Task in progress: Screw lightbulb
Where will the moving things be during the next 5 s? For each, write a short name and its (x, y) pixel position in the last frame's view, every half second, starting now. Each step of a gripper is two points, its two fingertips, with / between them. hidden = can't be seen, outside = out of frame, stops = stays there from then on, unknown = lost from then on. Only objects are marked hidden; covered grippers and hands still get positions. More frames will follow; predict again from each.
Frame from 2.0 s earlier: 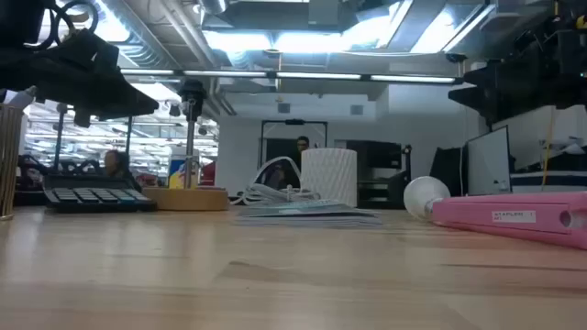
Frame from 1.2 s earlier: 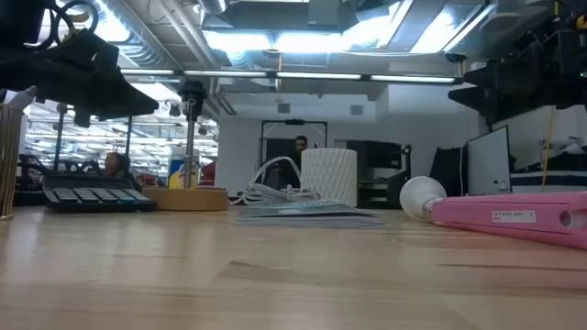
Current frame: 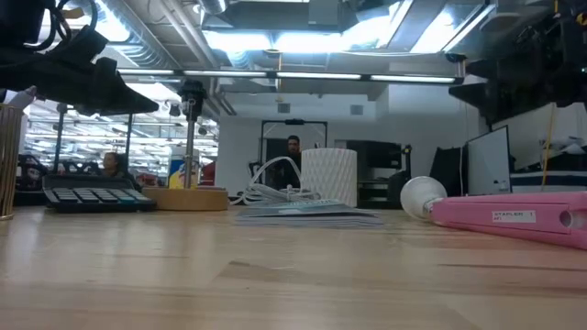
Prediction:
white light bulb: (424, 199) (424, 199) (424, 199) (424, 199) (424, 199) (424, 199) (424, 199) (422, 198) (417, 198) (411, 198) (398, 192)
robot's right gripper: (464, 72)/(448, 94) (471, 26)/(451, 62) (455, 35)/(441, 79) (430, 9)/(421, 59) (382, 21)/(383, 69) (399, 94)/(420, 135) (426, 137)/(462, 168) (403, 189)/(444, 214) (393, 205)/(433, 227) (397, 205)/(427, 220) (378, 190)/(403, 206)

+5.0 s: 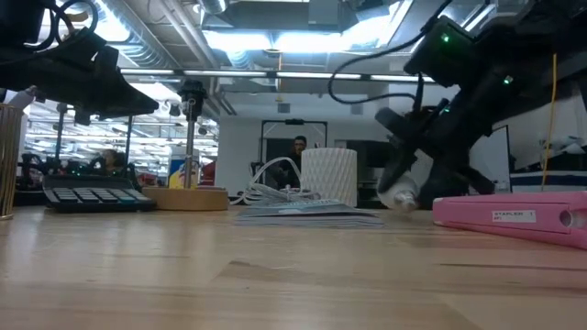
white light bulb: (398, 192) (374, 154) (350, 115) (335, 90) (331, 75) (327, 40) (321, 20) (319, 12) stops
robot's left gripper: (153, 109)/(157, 106) (141, 111)/(146, 109) (148, 111)/(153, 107) (158, 95)/(162, 85) (157, 96)/(164, 87) (155, 99)/(165, 88) (170, 111)/(178, 103) (177, 126)/(184, 123) (178, 133)/(187, 130) (190, 130)/(199, 127) (199, 150)/(204, 148)
robot's right gripper: (378, 190)/(403, 206) (339, 137)/(358, 159) (322, 90)/(334, 116) (319, 86)/(330, 112) (315, 53)/(321, 81) (312, 30)/(316, 59) (307, 1)/(306, 34) outside/(304, 28) stops

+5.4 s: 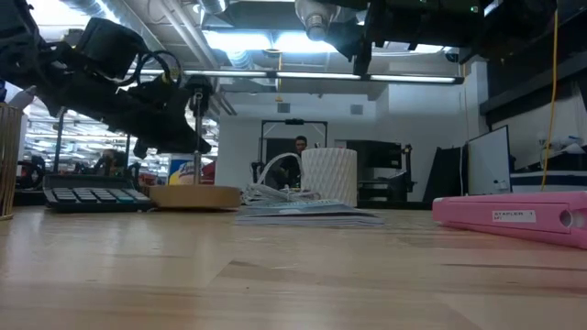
white light bulb: (318, 9) (319, 7) (319, 5) (325, 3) (325, 4) (324, 4) (324, 5) (319, 5) (296, 5) (273, 5) (259, 4)
lamp with round wooden base: (196, 153) (234, 145) (285, 141) (283, 141) (267, 143) (252, 140) stops
grey-blue booklet: (309, 214) (352, 220) (420, 226) (432, 228) stops
pink stapler: (515, 217) (519, 217) (526, 217) stops
bundled white power cord: (278, 189) (321, 186) (380, 187) (385, 188) (382, 188) (375, 188) stops
robot's left gripper: (208, 152)/(209, 151) (238, 153)/(240, 151) (297, 154)/(299, 152) (292, 119)/(294, 118) (273, 134)/(275, 134) (265, 126)/(267, 126) (266, 139)/(268, 139) (248, 145)/(252, 143) (213, 130)/(219, 125) (198, 25)/outside outside
robot's right gripper: outside/(304, 28) outside/(304, 27) outside/(303, 17) outside/(307, 3) outside/(306, 8) outside/(306, 10) outside/(306, 11) outside/(306, 11) outside/(305, 3) outside outside

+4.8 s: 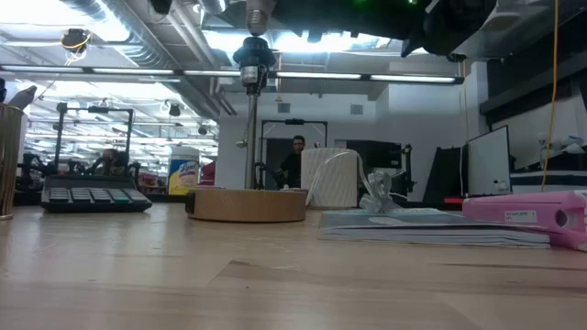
robot's left gripper: outside outside outside outside outside outside outside (269, 0)/outside stops
robot's right gripper: outside/(254, 4) outside/(256, 1) (246, 2)/(256, 15) (241, 13)/(252, 25) (241, 13)/(251, 26) (241, 15)/(251, 28) (241, 14)/(251, 26) (241, 14)/(251, 29) (240, 17)/(251, 30) stops

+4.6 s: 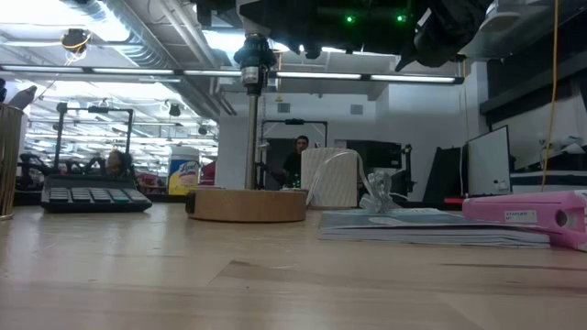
robot's right gripper: (241, 18)/(251, 31) (240, 28)/(252, 40) (233, 27)/(248, 41) (244, 20)/(258, 31) (271, 33)/(282, 37) outside/(302, 12) (299, 18)/(301, 25) outside outside outside outside

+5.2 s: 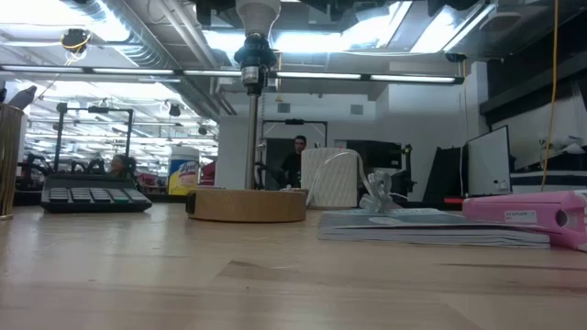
robot's left gripper: (269, 0)/outside (269, 0)/outside outside outside outside outside outside outside (242, 2)/outside (241, 5)/outside (237, 4)/outside

